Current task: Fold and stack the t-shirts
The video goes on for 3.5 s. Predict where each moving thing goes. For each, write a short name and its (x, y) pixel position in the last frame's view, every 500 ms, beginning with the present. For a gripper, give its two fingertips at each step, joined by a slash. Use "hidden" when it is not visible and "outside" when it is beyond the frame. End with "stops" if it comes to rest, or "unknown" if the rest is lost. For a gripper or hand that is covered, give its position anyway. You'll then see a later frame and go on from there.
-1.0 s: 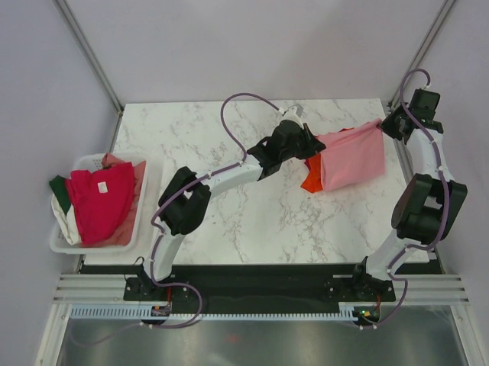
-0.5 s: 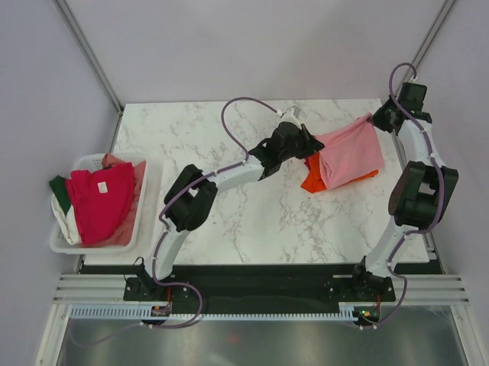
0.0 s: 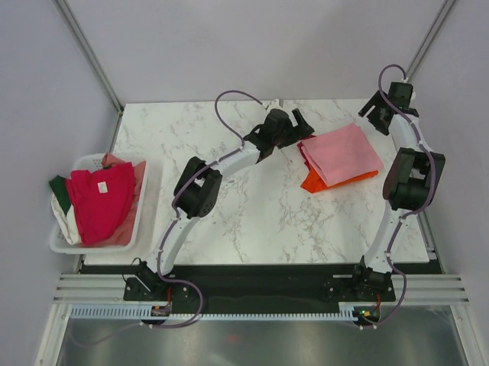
pink t-shirt: (342, 154) (342, 154) (343, 154) (345, 154) (351, 155) (363, 156) stops
orange t-shirt: (338, 164) (338, 164) (339, 164) (339, 163) (344, 164) (357, 165) stops
dark red t-shirt: (335, 154) (336, 154) (337, 154) (338, 154) (344, 154) (356, 155) stops
robot's left gripper: (295, 140)/(313, 132) (254, 139)/(276, 132) (205, 178)/(226, 169) (193, 195)/(214, 187) (190, 198)/(211, 191) (188, 196)/(209, 188) (184, 198)/(205, 192) (180, 204)/(200, 198)
robot's right gripper: (361, 115)/(376, 127) (341, 110)/(350, 113) (301, 148)/(303, 148) (299, 163)/(301, 163) (314, 157)/(316, 157) (308, 151)/(324, 151) (298, 169)/(322, 167) (309, 182)/(332, 182)

